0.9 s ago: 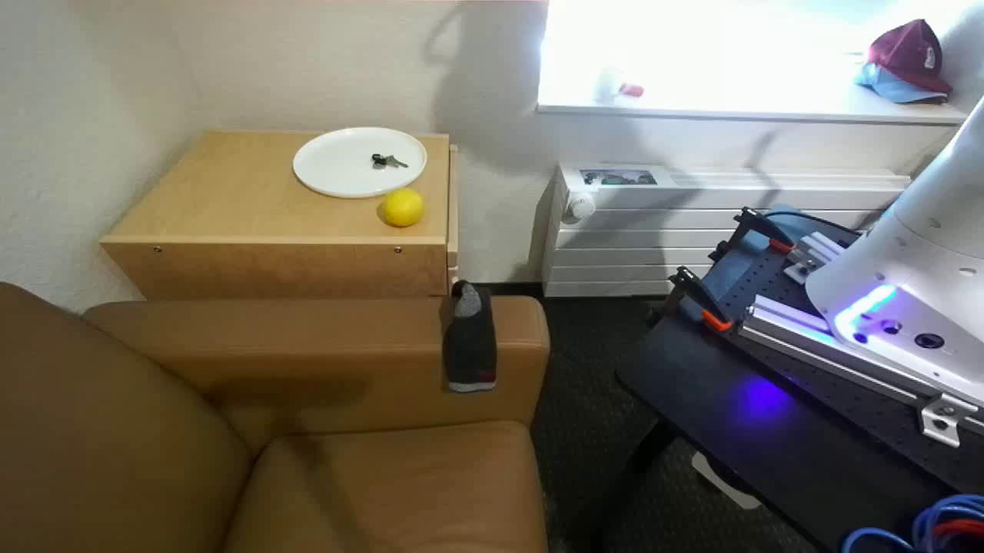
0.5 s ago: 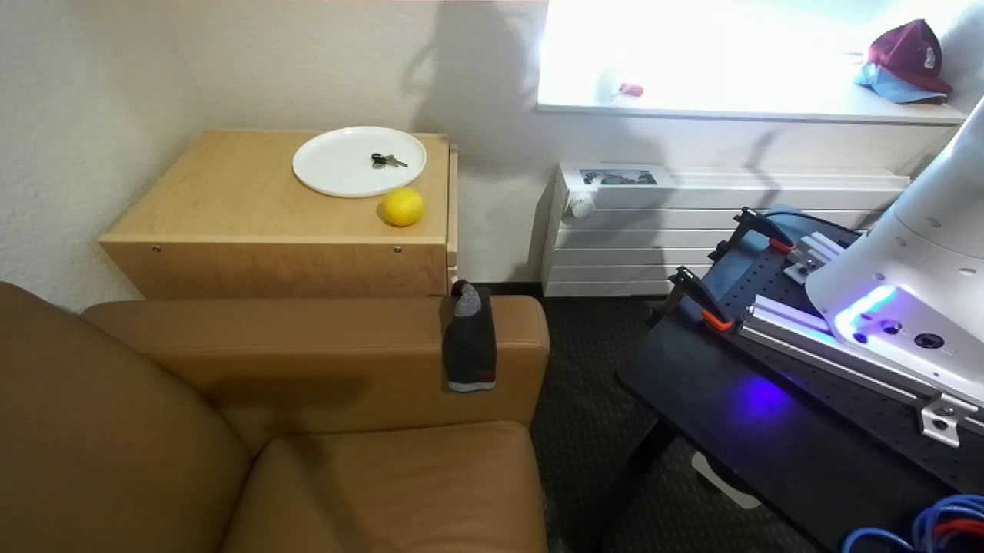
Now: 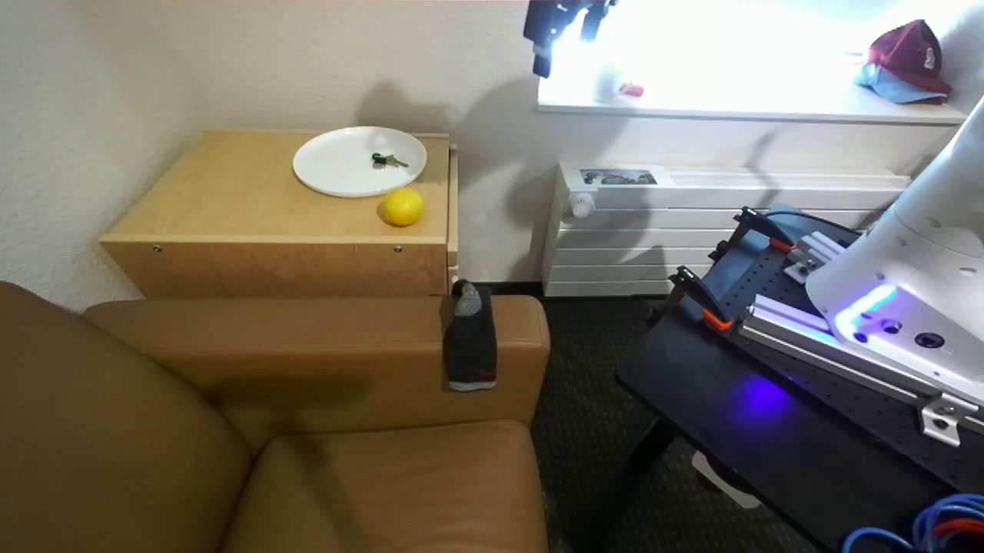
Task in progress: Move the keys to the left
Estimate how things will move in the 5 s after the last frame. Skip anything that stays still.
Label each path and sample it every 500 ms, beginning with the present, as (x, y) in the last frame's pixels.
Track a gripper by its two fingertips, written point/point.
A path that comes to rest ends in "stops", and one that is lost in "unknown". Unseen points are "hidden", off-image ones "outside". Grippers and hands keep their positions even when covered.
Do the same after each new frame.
gripper: (579, 45)/(541, 71) (546, 40)/(502, 57) (508, 109)/(457, 116) (477, 123)/(424, 121) (460, 133)/(410, 121) (437, 138)/(393, 121) (432, 156)/(397, 136) (404, 149)/(386, 123) (403, 162)/(393, 137) (388, 167)/(395, 145) (387, 175)/(395, 152)

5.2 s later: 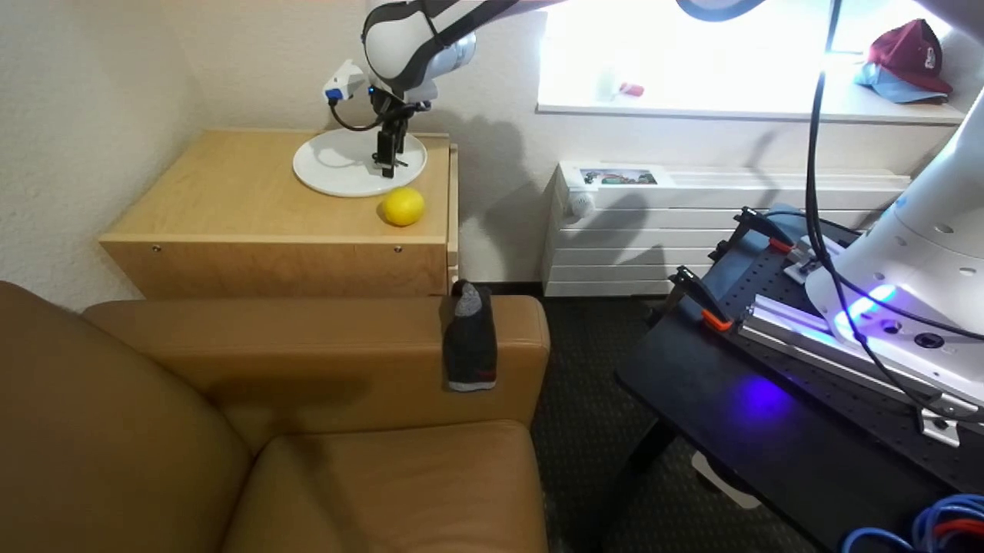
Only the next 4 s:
bunch of keys: (387, 160) (383, 160) (378, 160) (367, 154) (347, 139) (339, 163) (341, 196) (343, 216) (343, 221)
gripper: (390, 176)/(397, 153) (388, 173)/(392, 160) (389, 165)/(390, 162) (384, 159)/(384, 158) (362, 133)/(361, 132) (357, 156)/(356, 155) (361, 194)/(361, 193) (362, 211)/(361, 210) (362, 223)/(358, 216)

